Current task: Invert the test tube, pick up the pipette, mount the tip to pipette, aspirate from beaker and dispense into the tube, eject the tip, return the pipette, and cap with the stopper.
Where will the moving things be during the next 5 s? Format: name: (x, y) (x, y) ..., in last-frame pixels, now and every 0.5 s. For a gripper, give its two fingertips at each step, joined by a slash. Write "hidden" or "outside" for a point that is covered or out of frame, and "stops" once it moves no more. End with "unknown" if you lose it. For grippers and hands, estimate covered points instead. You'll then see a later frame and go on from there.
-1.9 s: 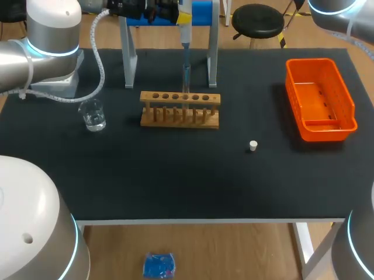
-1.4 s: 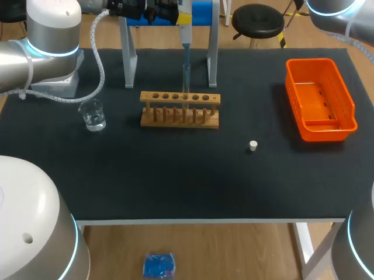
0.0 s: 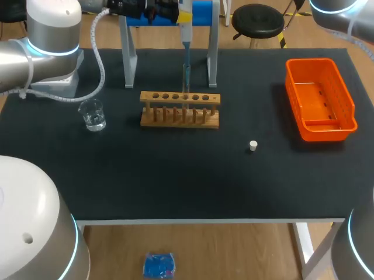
robot's right gripper: outside outside (235, 46)/(234, 25) (214, 78)/(212, 57) (201, 83)/(199, 63) stops

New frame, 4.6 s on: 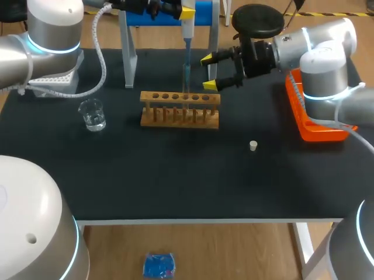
white and blue pipette: (188, 19) (189, 17) (189, 16) (189, 14) (190, 13) (190, 11) (190, 9) (189, 6) (188, 3) stops
robot's left gripper: (194, 6)/(195, 12) (194, 5)/(195, 10) (194, 3)/(195, 8) (195, 1)/(196, 7) outside/(196, 6) outside/(197, 5) outside/(197, 1) outside outside outside outside

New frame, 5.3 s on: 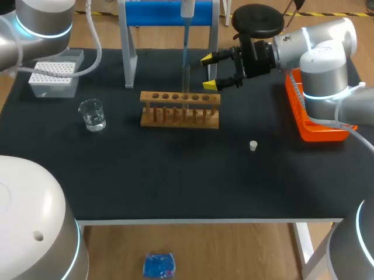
white and blue pipette: (188, 0) (181, 0) (164, 22) (161, 47) (177, 68) (187, 77) (188, 87) stops
robot's left gripper: outside outside outside/(165, 4) (165, 34)/(166, 41) (185, 54)/(186, 61) (193, 64)/(193, 70) (192, 73)/(194, 79) stops
robot's right gripper: (202, 85)/(199, 65) (202, 85)/(199, 65) (201, 85)/(199, 65) (201, 85)/(199, 65) (201, 85)/(199, 65) (201, 85)/(199, 65) (201, 85)/(199, 65) (201, 85)/(199, 65) (201, 85)/(199, 65) (201, 85)/(199, 65) (219, 91)/(215, 71)

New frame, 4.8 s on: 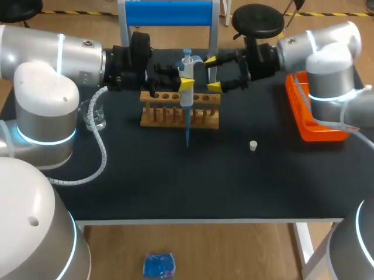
white and blue pipette: (187, 89) (187, 89) (187, 89) (187, 89) (187, 89) (187, 89) (187, 89) (186, 88) (187, 88) (188, 88) (198, 82)
robot's right gripper: (206, 87)/(204, 67) (231, 103)/(222, 80) (226, 112)/(217, 89) (208, 115)/(202, 92) (189, 112)/(187, 88) (180, 105)/(178, 82) (176, 99)/(174, 82) (174, 95)/(174, 89) (174, 95)/(173, 89) (175, 95)/(174, 88) (178, 93)/(177, 86)

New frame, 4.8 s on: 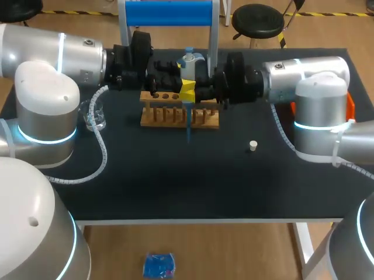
white and blue pipette: (188, 87) (213, 74) (238, 60) (293, 51) (333, 50) (342, 51) (342, 57) (342, 61) stops
robot's right gripper: (176, 94)/(176, 87) (185, 90)/(184, 84) (226, 72)/(224, 66) (281, 58)/(278, 53) (324, 58)/(321, 52) (332, 58)/(329, 52) (331, 65)/(328, 59) (332, 69)/(329, 63) stops

